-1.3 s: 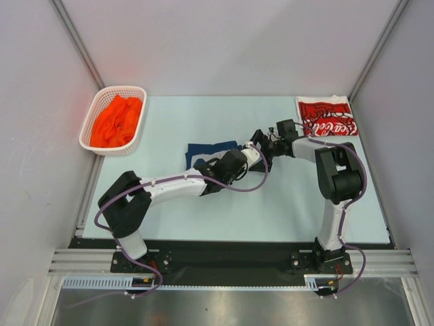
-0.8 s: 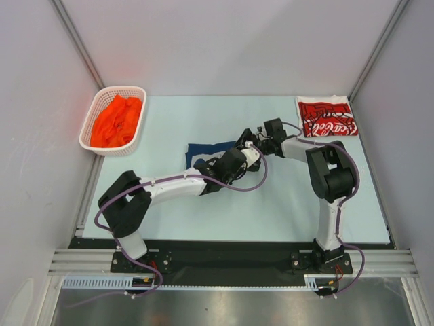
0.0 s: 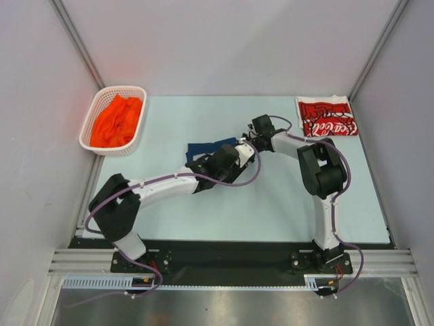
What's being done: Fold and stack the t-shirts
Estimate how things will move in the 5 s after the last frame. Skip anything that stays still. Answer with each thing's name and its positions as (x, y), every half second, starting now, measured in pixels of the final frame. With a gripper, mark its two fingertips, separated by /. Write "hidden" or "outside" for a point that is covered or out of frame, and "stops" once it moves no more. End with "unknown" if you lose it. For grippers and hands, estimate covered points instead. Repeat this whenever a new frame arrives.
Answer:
blue t-shirt with white print: (216, 158) (254, 143) (287, 121) (300, 112) (311, 112) (315, 114) (318, 115) (323, 116) (326, 117) stops
robot's left gripper: (227, 165)/(235, 173) (210, 160)/(223, 166) (199, 177)/(211, 183) (199, 185)/(210, 191) (198, 189)/(209, 194) (197, 189)/(208, 194) (196, 191)/(207, 195) (197, 192)/(208, 197) (197, 194)/(208, 198) (199, 192)/(210, 196) (198, 191)/(208, 194)
robot's right gripper: (229, 162)/(229, 162) (264, 143)/(264, 143) (302, 110)/(303, 110) (312, 104)/(312, 104) (326, 108)/(326, 108) (331, 109)/(331, 109) (335, 113)/(335, 113) (340, 116)/(340, 116) (337, 117)/(348, 117) (344, 102)/(364, 104) (333, 114)/(333, 114)

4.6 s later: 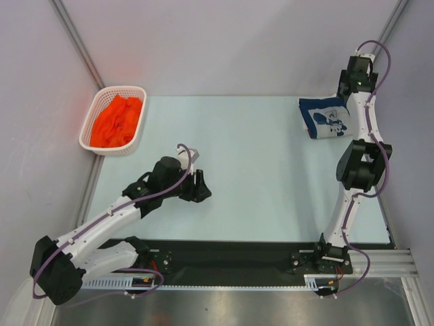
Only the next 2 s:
robot's left gripper: (200, 190)/(210, 193) (197, 191)/(207, 194) (191, 194)/(203, 197) (196, 191)/(209, 193) (188, 201)/(198, 198)
robot's right gripper: (348, 96)/(365, 99) (323, 125)/(323, 125) (310, 126)/(310, 126) (289, 147)/(296, 149) (271, 200)/(284, 208)

